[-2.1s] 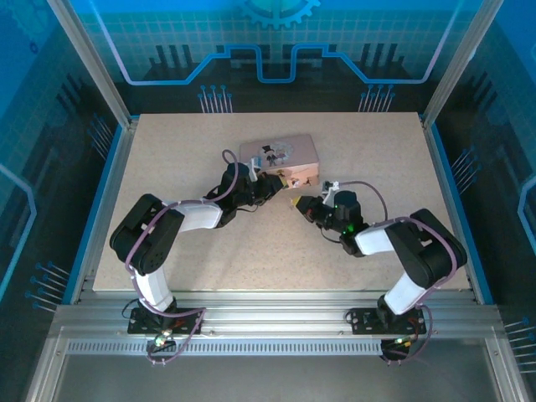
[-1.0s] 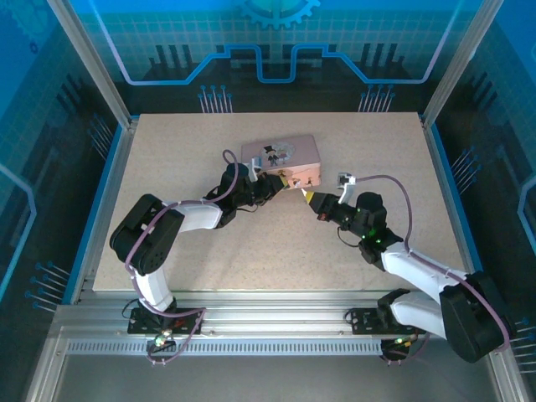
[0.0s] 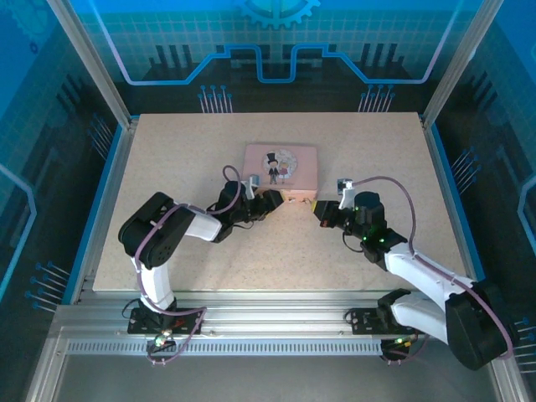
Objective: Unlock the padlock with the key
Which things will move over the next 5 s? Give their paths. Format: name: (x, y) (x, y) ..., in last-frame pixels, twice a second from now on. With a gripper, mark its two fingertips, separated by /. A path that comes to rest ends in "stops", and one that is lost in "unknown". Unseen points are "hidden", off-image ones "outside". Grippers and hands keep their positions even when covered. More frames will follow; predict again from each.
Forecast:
small key: (311, 201) (299, 188) (287, 176) (277, 166) (276, 166) (276, 167) (276, 171) (279, 175) stops
robot's left gripper: (276, 206)/(284, 199) (260, 213)/(273, 201) (252, 178)/(263, 170) (267, 165)/(276, 155) (269, 166)/(276, 158) (273, 161)/(273, 161) (271, 166)/(271, 166) (275, 171)/(275, 171) (278, 169)/(279, 169) stops
robot's right gripper: (314, 203)/(314, 203) (315, 191)/(315, 191) (304, 178)/(304, 178) (286, 168)/(286, 167) (278, 169)/(278, 168) (278, 169)/(278, 169) (302, 170)/(314, 161) (303, 175)/(308, 177) (287, 172)/(287, 177) (284, 172)/(283, 175) (283, 173)/(283, 174)

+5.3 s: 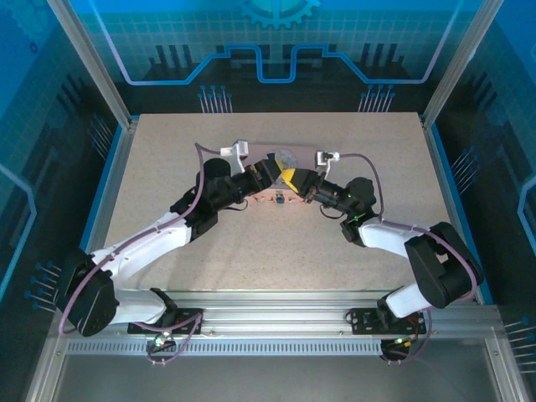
pink tin box: (281, 173) (281, 173) (281, 173) (281, 172) (283, 171) (285, 169) (287, 168) stops
small padlock: (279, 198) (279, 198) (279, 198) (280, 197) (282, 196) (284, 194) (287, 193) (289, 191) stops
small key: (282, 173) (298, 147) (299, 136) (297, 134) (297, 139) (295, 145) (294, 149) (293, 150) (293, 152) stops
robot's left gripper: (272, 169)/(281, 165) (257, 195)/(277, 191) (265, 208)/(286, 209) (272, 202)/(293, 205) (281, 199)/(298, 203) (284, 195)/(296, 198) (288, 194)/(299, 196) (292, 196)/(301, 196) (294, 196)/(299, 196) (290, 193)/(298, 193) (292, 191)/(300, 191)
robot's right gripper: (283, 173)/(283, 173) (301, 145)/(301, 145) (302, 135)/(303, 135) (300, 133)/(301, 133) (299, 139)/(299, 139) (296, 146)/(296, 146) (294, 147)/(295, 147) (293, 148)/(293, 148) stops

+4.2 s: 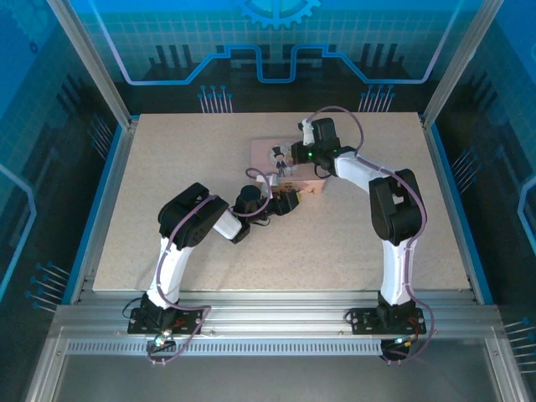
small key: (293, 152) (293, 154) (293, 155) (292, 156) (294, 160) (295, 166) (296, 173) (298, 196) (303, 207) stops
robot's left gripper: (293, 196)/(299, 196) (290, 192)/(298, 192) (293, 191)/(301, 191) (295, 190)/(299, 190) (292, 193)/(294, 193) (289, 195)/(292, 194) (288, 193)/(290, 192) (285, 196)/(286, 195) (288, 196)/(289, 195) (291, 195)/(292, 194) (292, 194)/(293, 193)
robot's right gripper: (293, 151)/(293, 150) (293, 151)/(294, 151) (292, 152)/(293, 152) (293, 153)/(293, 153) (295, 156)/(295, 156) (298, 160)/(299, 160) (298, 169)/(298, 168) (303, 196)/(304, 196) (307, 211)/(307, 211) (308, 206)/(309, 206) (309, 206)/(310, 206)

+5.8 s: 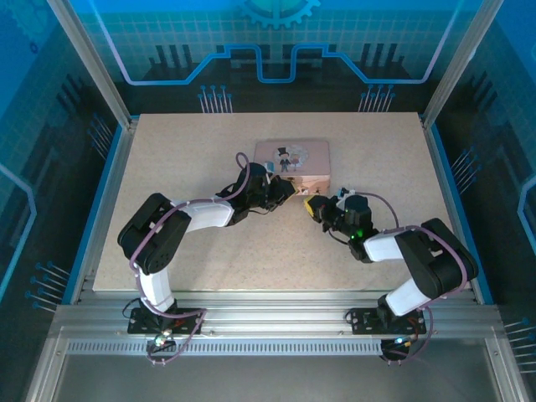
small key: (304, 201) (301, 195) (301, 192) (301, 192) (301, 190) (301, 192) (302, 193) (303, 193) (302, 191) (306, 191) (314, 192)
robot's right gripper: (306, 200)/(306, 200) (304, 196)/(304, 197) (303, 193)/(304, 194) (303, 193)/(303, 193) (304, 192)/(304, 193) (302, 193)/(302, 193) (303, 195)/(304, 195) (305, 194)/(305, 195) (304, 193)/(304, 194) (304, 192)/(304, 193) (315, 191)/(315, 191)

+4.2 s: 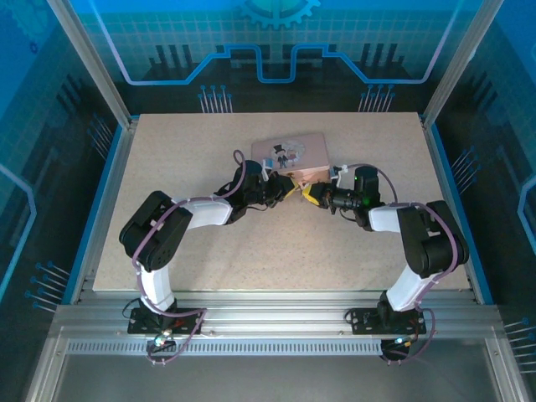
small padlock: (296, 182) (294, 186) (291, 188) (289, 189) (288, 190) (287, 191) (288, 190) stops
small key: (301, 190) (309, 191) (317, 193) (316, 193) (314, 199) (310, 203) (298, 200) (295, 197) stops
robot's left gripper: (295, 187)/(296, 186) (296, 189)/(297, 188) (289, 192)/(290, 191) (287, 193)/(288, 192) (286, 196)/(287, 195) (287, 195)/(287, 194) (288, 194)/(288, 193) stops
robot's right gripper: (303, 192)/(303, 192) (306, 192)/(306, 193) (319, 192)/(319, 193) (318, 193)/(318, 193) (323, 189)/(323, 189) (310, 205)/(310, 205) (301, 197)/(301, 198) (298, 197)/(298, 197) stops

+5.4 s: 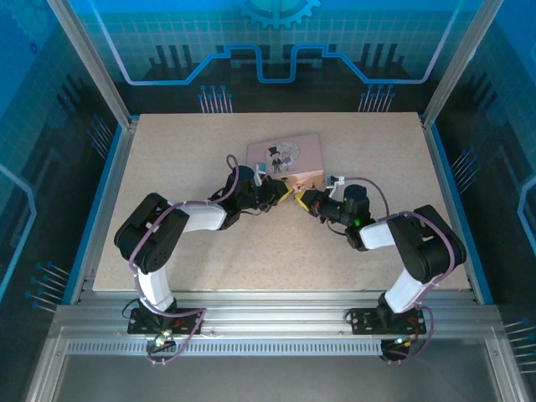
robot's right gripper: (297, 195)/(297, 196) (298, 193)/(298, 193) (299, 191)/(299, 192) (299, 191)/(299, 191) (297, 190)/(297, 191) (295, 187)/(295, 188) (296, 192)/(297, 198) (309, 200)/(313, 204) (295, 201)/(304, 201) (292, 202)/(301, 200) (291, 200)/(299, 199)

